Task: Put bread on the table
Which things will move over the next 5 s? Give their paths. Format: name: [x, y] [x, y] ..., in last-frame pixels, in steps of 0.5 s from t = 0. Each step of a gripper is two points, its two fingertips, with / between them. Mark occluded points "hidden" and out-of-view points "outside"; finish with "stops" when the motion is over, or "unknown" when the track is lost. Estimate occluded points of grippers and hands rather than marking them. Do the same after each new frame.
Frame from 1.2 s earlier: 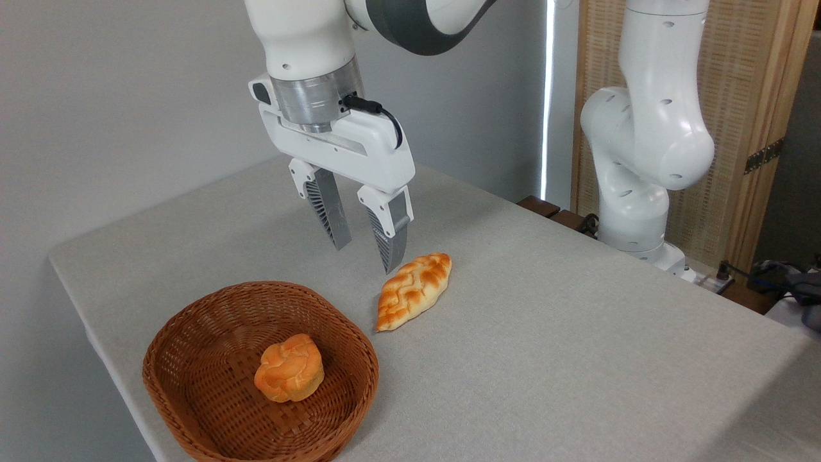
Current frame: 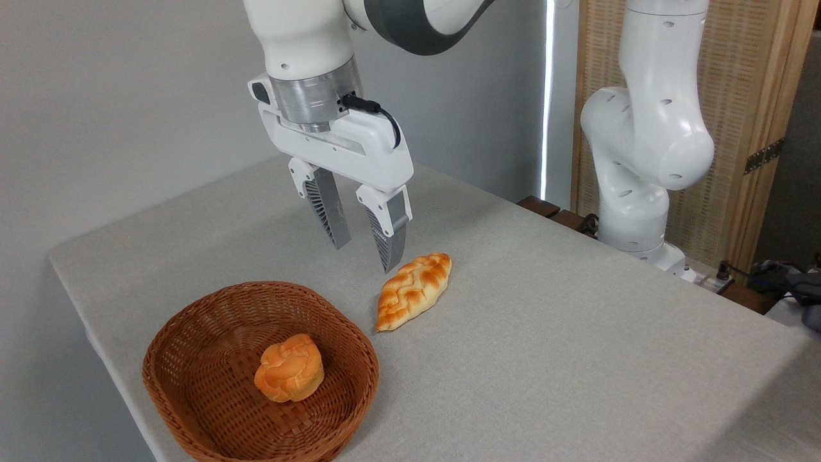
round orange knotted bread roll: [290, 368] [290, 368] [290, 368] [290, 368] [297, 359] [313, 334] [330, 310] [369, 288] [440, 278] [493, 300] [489, 302]
robot gripper: [341, 248]/[387, 272] [324, 262]/[370, 288] [285, 311]/[330, 339] [265, 355]/[307, 385] [274, 355]/[312, 383] [292, 331]/[326, 354] [310, 307]/[340, 325] [351, 287]/[378, 302] [413, 277]/[438, 291] [398, 275]/[431, 295] [344, 257]/[387, 285]

